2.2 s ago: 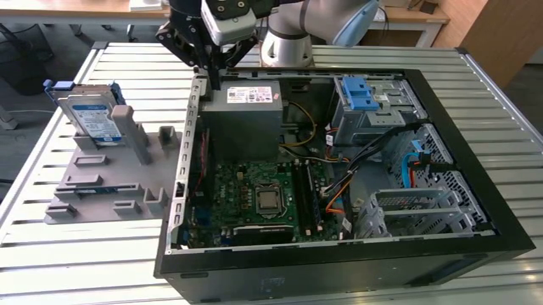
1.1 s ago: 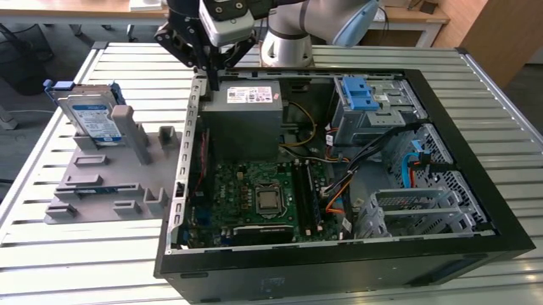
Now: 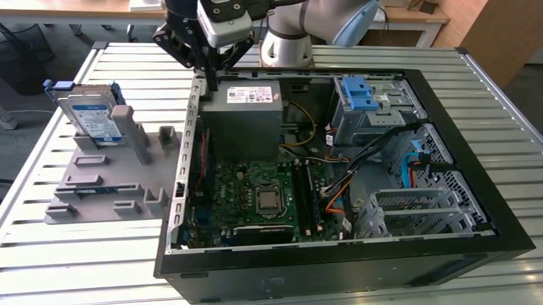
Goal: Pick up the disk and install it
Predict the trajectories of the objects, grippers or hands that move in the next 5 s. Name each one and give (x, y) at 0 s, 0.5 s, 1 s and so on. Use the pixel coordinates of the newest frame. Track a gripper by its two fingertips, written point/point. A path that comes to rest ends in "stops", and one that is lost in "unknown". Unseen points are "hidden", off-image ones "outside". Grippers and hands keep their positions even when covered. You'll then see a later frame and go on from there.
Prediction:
gripper: (216, 89)/(216, 89) (216, 90)/(216, 90) (215, 90)/(215, 90) (213, 91)/(213, 91) (210, 93)/(210, 93) (209, 93)/(209, 93) stops

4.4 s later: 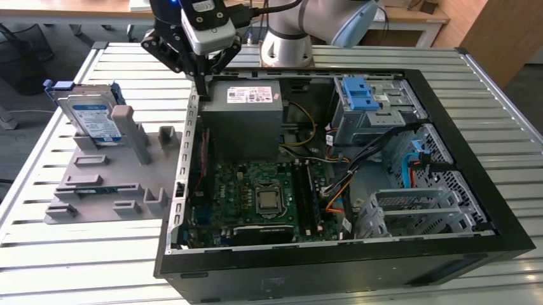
gripper: (206, 94)/(206, 94) (206, 94)/(205, 94) (203, 94)/(203, 94) (202, 94)/(202, 94) (201, 94)/(201, 94) (201, 94)/(200, 94) (200, 94)/(199, 94) (198, 94)/(197, 94) stops

